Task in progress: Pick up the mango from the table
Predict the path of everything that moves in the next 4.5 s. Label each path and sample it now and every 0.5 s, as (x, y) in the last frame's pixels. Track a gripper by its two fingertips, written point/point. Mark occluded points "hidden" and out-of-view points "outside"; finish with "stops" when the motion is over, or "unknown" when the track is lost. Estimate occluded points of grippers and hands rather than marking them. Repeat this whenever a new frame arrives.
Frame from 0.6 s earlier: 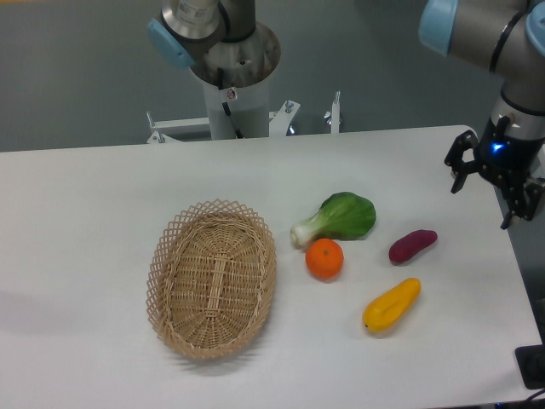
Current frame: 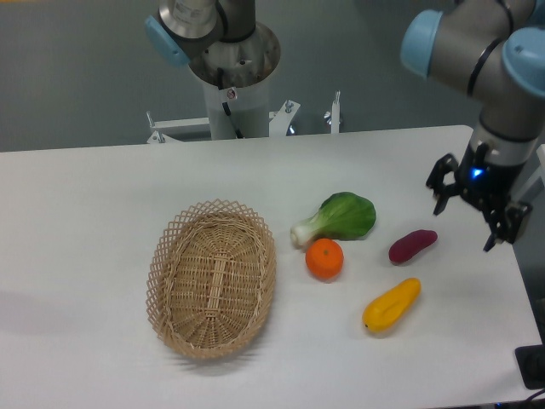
yellow mango: (392, 306) (392, 306) (392, 306) (392, 306) (392, 306) (392, 307) (392, 309) (388, 310) (348, 293) (341, 234)
gripper: (489, 241)/(443, 208) (449, 308)/(402, 277) (435, 329)/(392, 297) (414, 318)/(376, 286) (412, 319)/(375, 289) (404, 323)/(373, 299) (399, 321)/(379, 305) (401, 325)/(379, 310) (354, 310)/(325, 298) (353, 241)/(326, 227)

